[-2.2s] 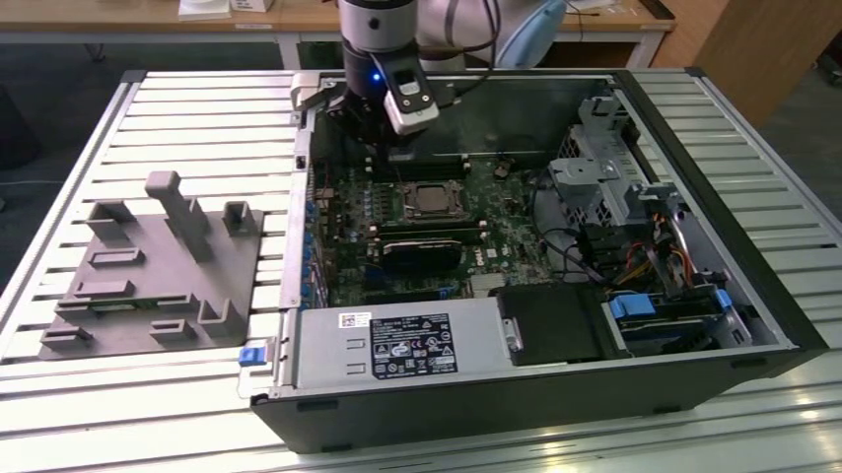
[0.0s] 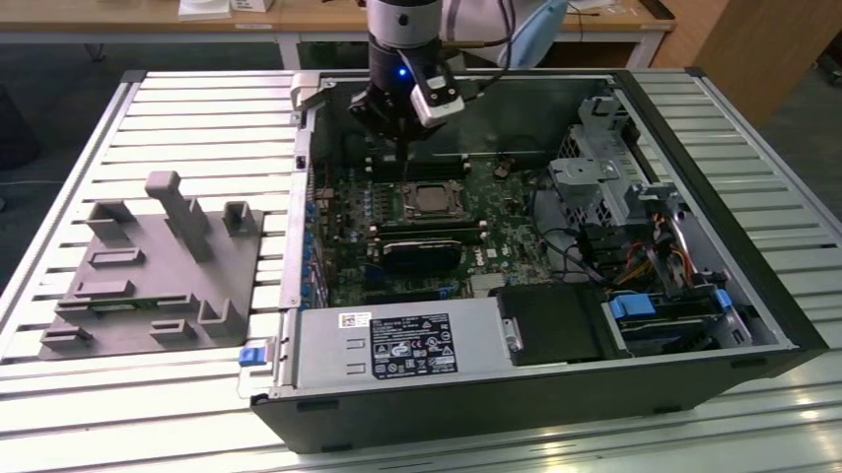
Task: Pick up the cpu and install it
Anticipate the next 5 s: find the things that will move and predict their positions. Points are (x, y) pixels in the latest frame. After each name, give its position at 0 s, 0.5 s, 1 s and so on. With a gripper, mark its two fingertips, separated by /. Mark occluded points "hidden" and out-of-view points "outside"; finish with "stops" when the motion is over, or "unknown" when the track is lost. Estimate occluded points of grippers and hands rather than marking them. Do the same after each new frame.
thin metal CPU socket lever: (407, 167) (420, 172) (425, 173) stops
gripper: (401, 166)/(400, 166) (412, 166)/(411, 166) (412, 162)/(411, 162) (413, 163)/(413, 163) (417, 165)/(417, 165) (418, 168)/(418, 168) (422, 169)/(421, 169) (424, 170)/(424, 170) (427, 171)/(426, 171) stops

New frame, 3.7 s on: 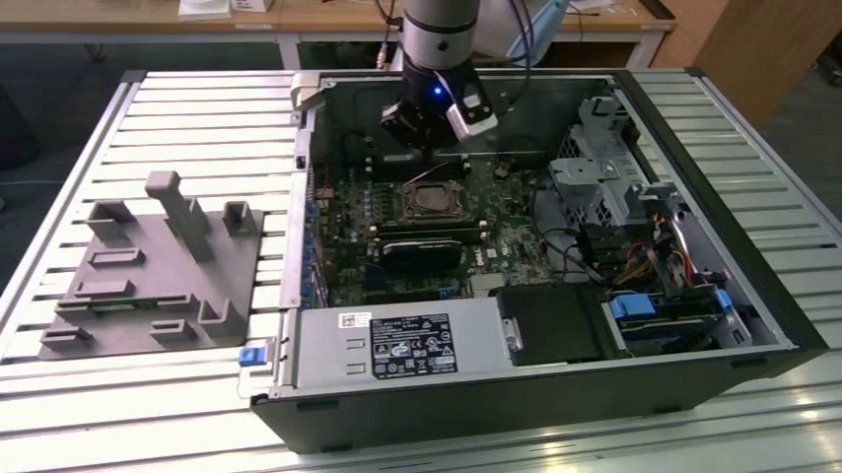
gripper: (425, 171)/(425, 171) (428, 171)/(427, 171) (429, 171)/(429, 171) (433, 171)/(432, 171) (436, 173)/(436, 173) (437, 176)/(436, 176) (438, 179)/(437, 179) stops

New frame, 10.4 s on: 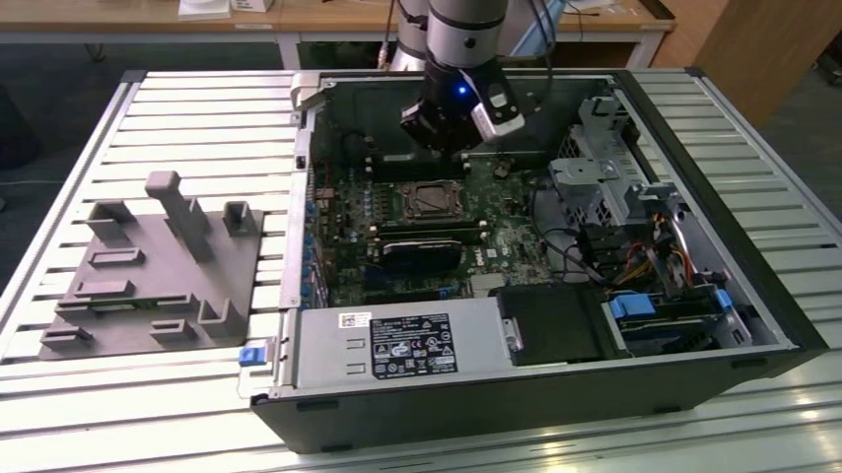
thin metal CPU socket lever: (454, 201) (454, 201) (454, 201) (454, 201) (452, 202) (450, 204) (446, 206) (443, 209) (440, 211) stops
gripper: (443, 173)/(443, 173) (445, 182)/(445, 182) (447, 190)/(447, 190) (449, 198)/(448, 198) (445, 201)/(445, 201) (444, 206)/(444, 206) (438, 210)/(437, 210) (431, 212)/(431, 212) (429, 215)/(429, 215) stops

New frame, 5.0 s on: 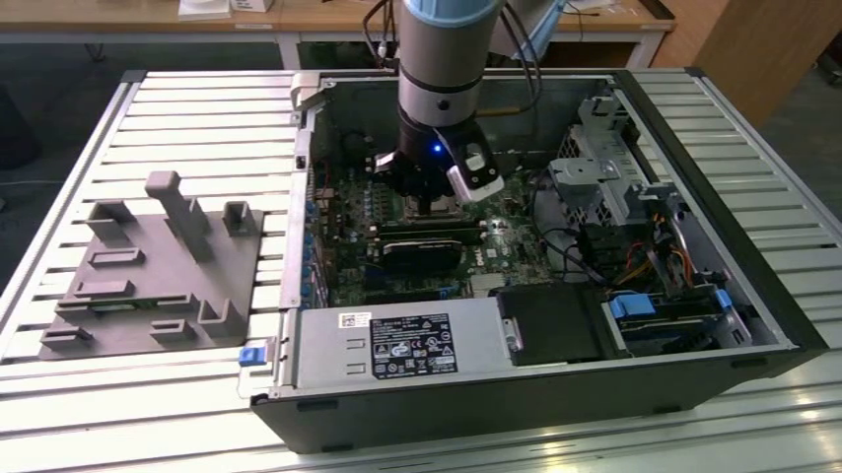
gripper: (424, 217)/(424, 217) (420, 221)/(420, 221) (417, 223)/(416, 223) (416, 225)/(415, 225) (414, 227)/(413, 227) (410, 227)/(410, 227) (409, 225)/(409, 225) stops

